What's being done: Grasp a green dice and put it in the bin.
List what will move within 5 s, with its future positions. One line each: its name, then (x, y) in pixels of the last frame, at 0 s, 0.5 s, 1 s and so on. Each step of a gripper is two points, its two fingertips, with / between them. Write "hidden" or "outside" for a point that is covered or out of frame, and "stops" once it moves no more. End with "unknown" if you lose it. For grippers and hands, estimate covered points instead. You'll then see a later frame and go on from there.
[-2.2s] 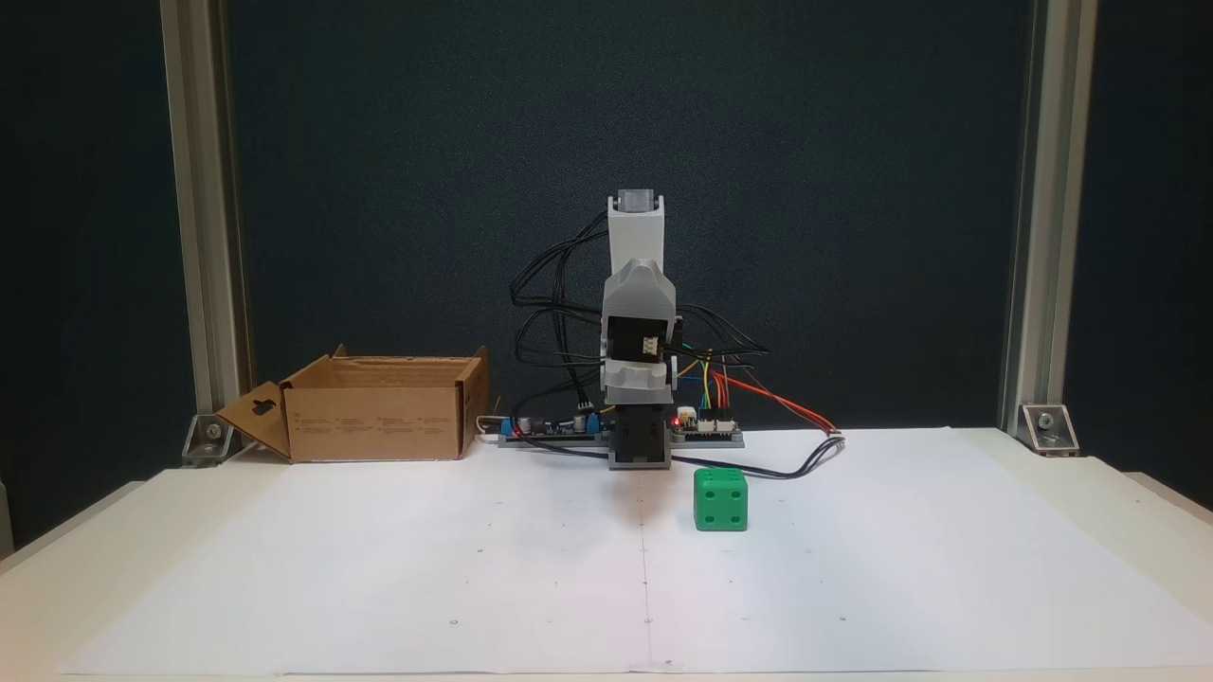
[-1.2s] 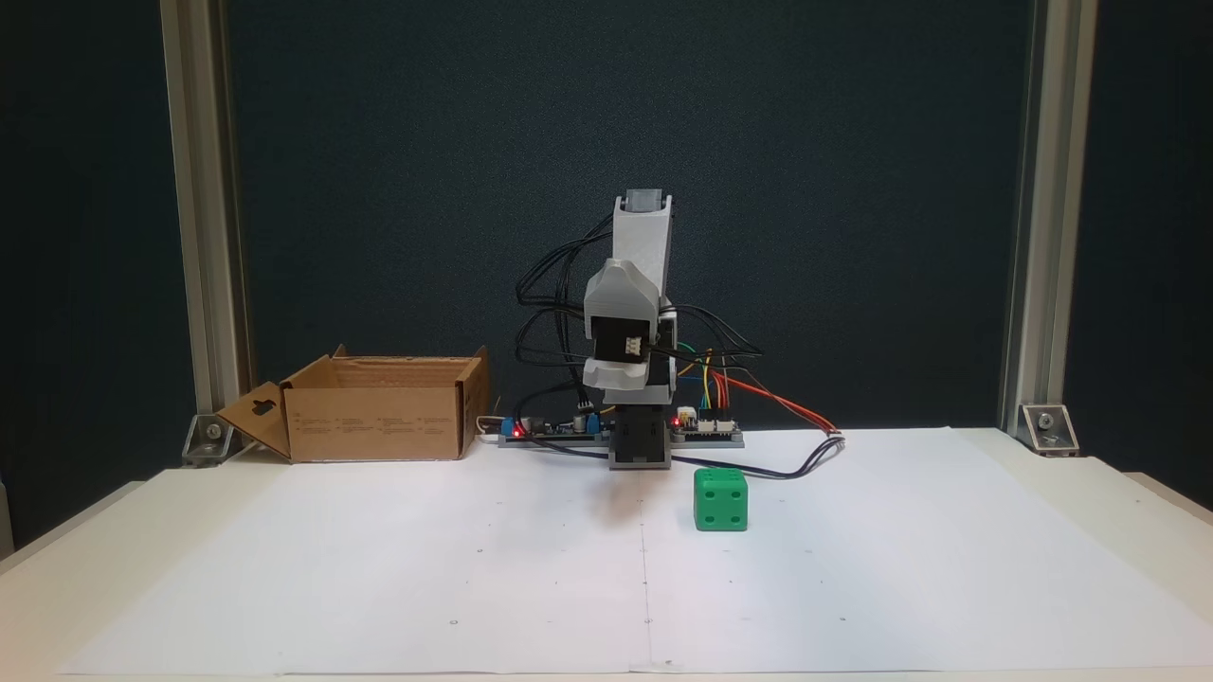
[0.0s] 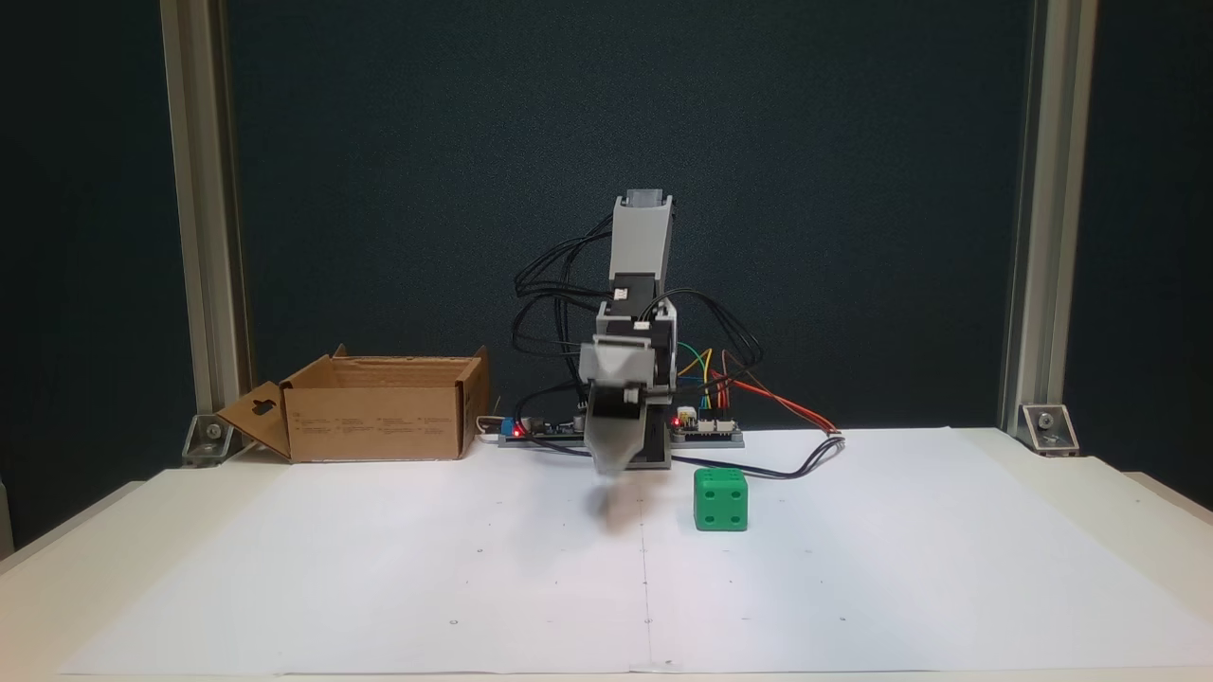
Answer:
grey robot gripper: (608, 474)/(610, 468) (618, 475)/(620, 468) (632, 466)/(632, 458) (639, 399)/(638, 392) (666, 380)/(665, 375) (693, 371)/(691, 367) (713, 388)/(706, 385) (716, 416)/(705, 413) (715, 433)/(704, 429) (713, 456)/(703, 450) (709, 493)/(701, 481)

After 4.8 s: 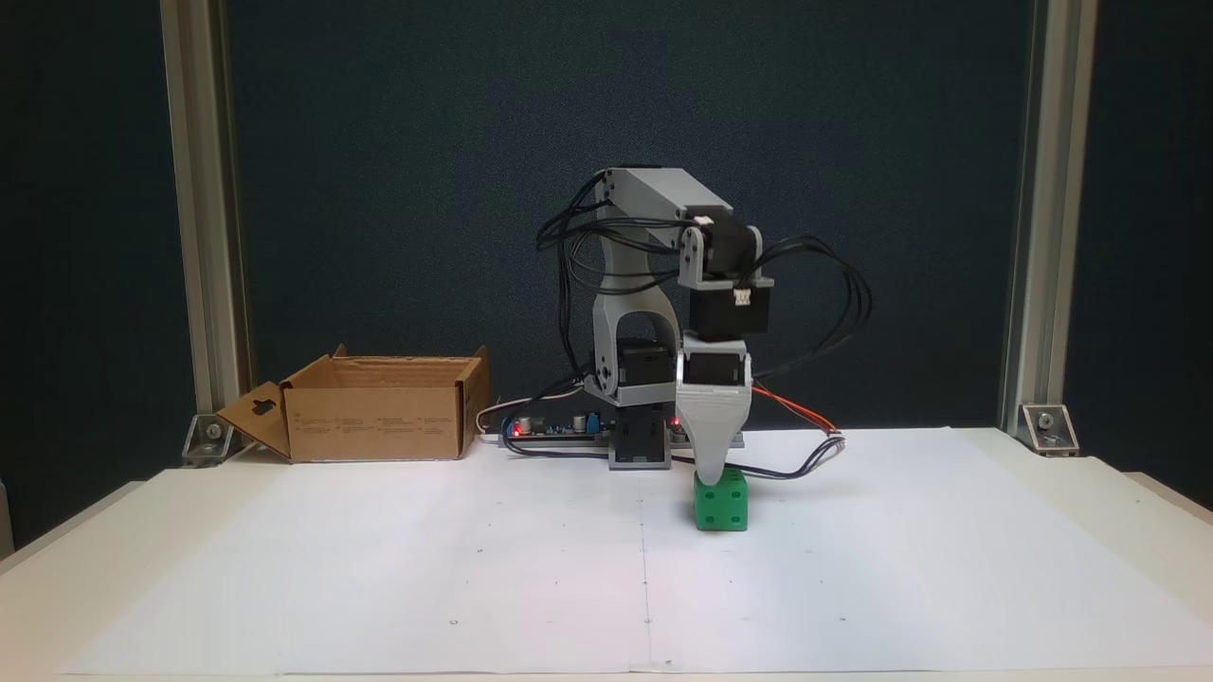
green dice: (720, 500) (720, 500) (720, 500) (720, 500) (685, 463) (627, 402) (561, 350) (447, 328) (406, 318) hidden hidden
grey robot gripper: (709, 481)/(701, 472) (709, 515)/(701, 500) (707, 525)/(703, 507) (713, 531)/(709, 511) (674, 493)/(683, 476) (604, 426)/(633, 417) (529, 371)/(576, 368) (409, 343)/(468, 350) (373, 326)/(428, 339) (346, 299)/(408, 326) (319, 272)/(388, 313)

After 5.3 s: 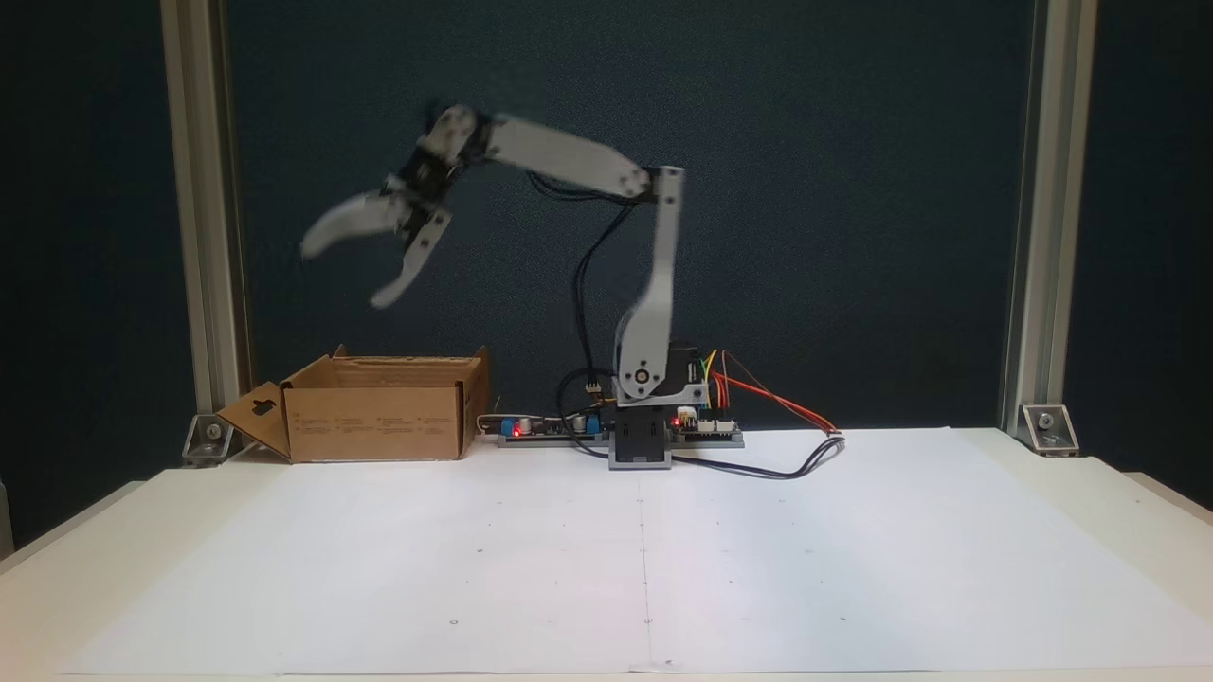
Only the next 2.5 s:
grey robot gripper: (303, 256)/(375, 305) (479, 229)/(523, 316) (620, 366)/(624, 447) (619, 329)/(622, 386) (619, 292)/(620, 326) (618, 256)/(618, 265)

